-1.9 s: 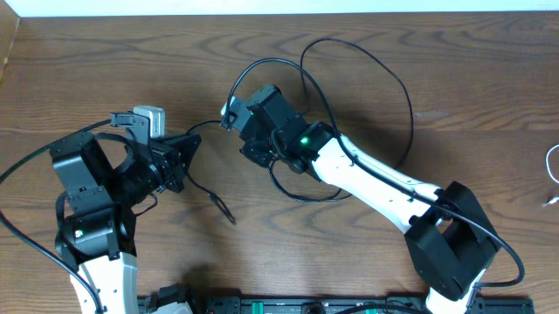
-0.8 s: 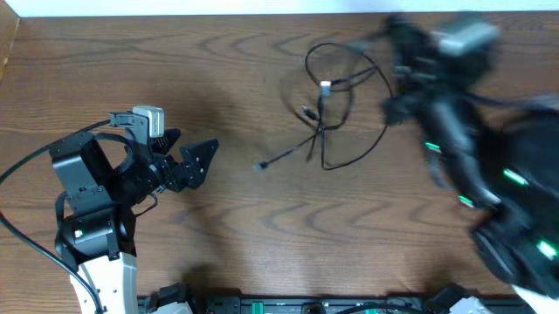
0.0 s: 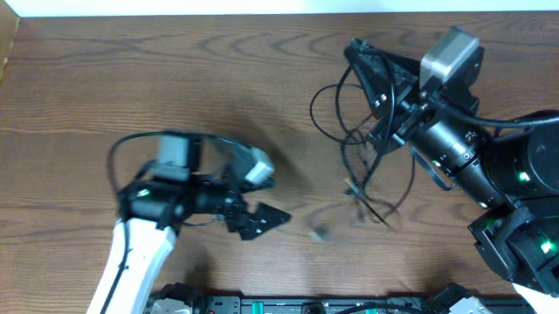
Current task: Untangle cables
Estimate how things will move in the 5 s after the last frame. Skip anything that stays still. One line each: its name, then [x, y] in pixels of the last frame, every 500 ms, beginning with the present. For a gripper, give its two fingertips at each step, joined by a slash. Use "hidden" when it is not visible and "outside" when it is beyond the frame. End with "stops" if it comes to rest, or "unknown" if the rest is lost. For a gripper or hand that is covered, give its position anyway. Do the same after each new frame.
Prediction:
long black cable: [360, 153] [347, 156] [342, 164] [346, 169] [342, 173] [333, 174] stops
short black cable: [358, 148] [364, 152] [391, 183] [371, 220] [411, 209] [460, 179] [457, 137] [487, 89] [530, 151] [540, 162] [550, 166]
robot's left gripper: [274, 185]/[289, 217] [307, 168]/[318, 204] [314, 143]/[328, 179] [316, 141]/[329, 173] [291, 133]/[311, 155] [257, 135]/[280, 147] [248, 169]/[271, 182] [241, 200]/[264, 215] [239, 211]/[262, 226] stops
robot's right gripper: [352, 52]/[352, 52] [357, 83]/[357, 83] [349, 124]/[349, 124] [390, 199]/[390, 199] [437, 209]/[437, 209] [513, 102]/[513, 102] [509, 39]/[509, 39] outside outside outside outside

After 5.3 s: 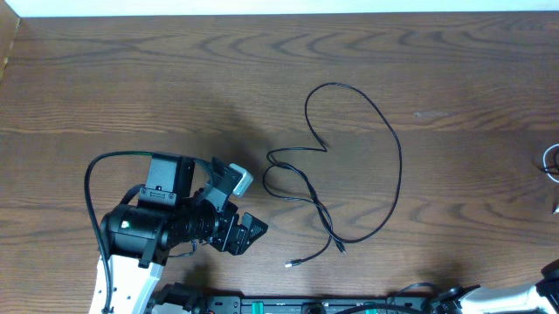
short black cable: [550, 166] [522, 118] [452, 96] [442, 92] stops
white cable: [551, 173] [546, 150] [544, 147] [543, 144] hidden hidden hidden [543, 144] stops
robot's right gripper: outside outside outside/[557, 112] [523, 77]/[541, 105] [421, 88]/[455, 81] [372, 111]/[399, 98] [385, 111]/[405, 107] [384, 114]/[400, 112] [383, 112]/[393, 112] [382, 107]/[390, 107] [382, 100]/[390, 101]

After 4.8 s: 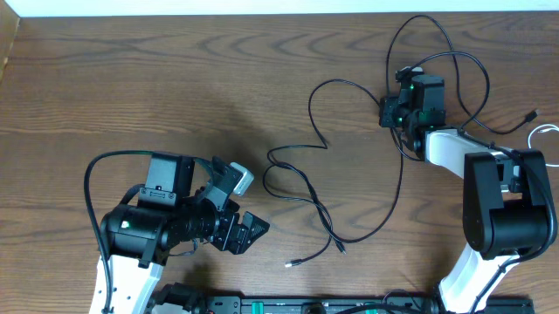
short black cable: [442, 92] [442, 92] [442, 92] [473, 89] [510, 93] [518, 120] [517, 141] stops
white cable: [543, 144] [543, 144] [543, 144] hidden [543, 144] [544, 158] [545, 172] stops
robot's left gripper: [239, 208]/[267, 227] [239, 208]/[267, 227] [239, 209]/[267, 228] [239, 209]/[267, 228] [239, 210]/[267, 229] [239, 212]/[267, 230] [239, 210]/[267, 229] [241, 194]/[269, 215] [228, 166]/[262, 183] [224, 179]/[258, 195] [224, 182]/[258, 199]
robot's right gripper: [382, 100]/[391, 100] [383, 100]/[390, 101] [385, 105]/[388, 106] [384, 103]/[384, 103] outside outside outside [408, 98]/[442, 97] [350, 146]/[382, 134] [326, 144]/[357, 124] [304, 168]/[330, 144]

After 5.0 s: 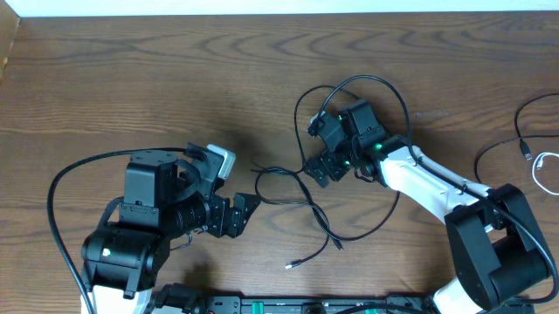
long black cable: [326, 176] [326, 175] [326, 173] [340, 171] [408, 176] [475, 182] [515, 182] [515, 175] [514, 168] [507, 162] [496, 160]
short black cable: [517, 141] [517, 141] [517, 141] [518, 141] [522, 140] [525, 139] [529, 136] [533, 133] [537, 129] [537, 117] [533, 103]
robot's left gripper: [224, 182]/[258, 199] [225, 183]/[259, 200] [226, 183]/[260, 199] [226, 186]/[259, 201] [227, 186]/[260, 201] [226, 189]/[260, 203] [225, 197]/[259, 211] [225, 200]/[258, 213] [224, 200]/[260, 214] [224, 201]/[259, 216] [230, 202]/[263, 220]
robot's right gripper: [304, 168]/[330, 144] [305, 186]/[327, 160] [282, 173]/[296, 148] [298, 140]/[298, 140] [456, 30]/[456, 30] outside outside outside outside outside [543, 125]/[542, 167]

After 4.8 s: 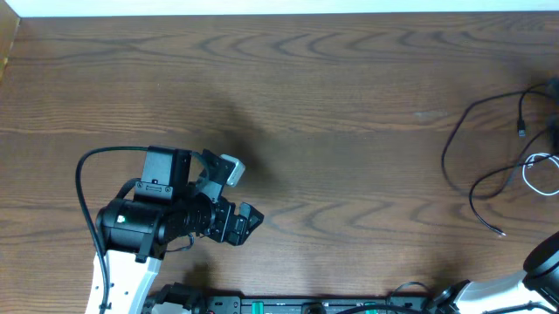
robot's left gripper: [226, 202]/[261, 219] [231, 202]/[264, 220] [231, 202]/[264, 221] [232, 199]/[264, 220] [228, 200]/[262, 225] [228, 200]/[261, 227] [227, 200]/[261, 227] [173, 220]/[224, 247] [137, 241]/[195, 257] stops
robot's right gripper: [554, 85]/[550, 121] [545, 152]/[538, 194] outside/[552, 178] outside [490, 153]/[546, 146] [453, 182]/[507, 152] [467, 128]/[503, 120] [386, 129]/[418, 105] [383, 114]/[418, 107] [407, 132]/[407, 132] [425, 148]/[425, 148]

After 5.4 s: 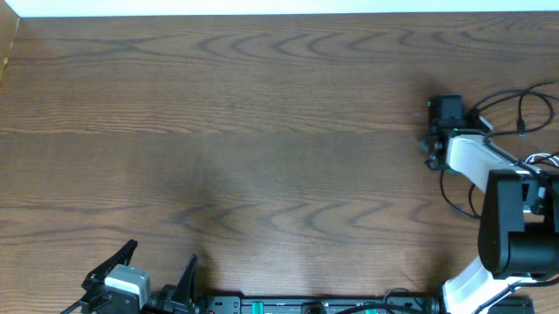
long black cable: [497, 164] [517, 171] [530, 165] [543, 159] [548, 160] [547, 166] stops
short black cable: [533, 102] [533, 102] [536, 109] [540, 116] stops
white cable: [542, 175] [545, 175] [550, 176] [554, 177] hidden hidden hidden hidden hidden [556, 178] [556, 178]
robot's right gripper: [448, 156]/[448, 156] [495, 168]/[495, 168] [549, 199]/[549, 199] outside [511, 158]/[516, 175] [433, 120]/[458, 137] [420, 105]/[461, 94] [433, 196]/[496, 173] [433, 212]/[492, 197] [428, 239]/[490, 217] [440, 196]/[514, 174]

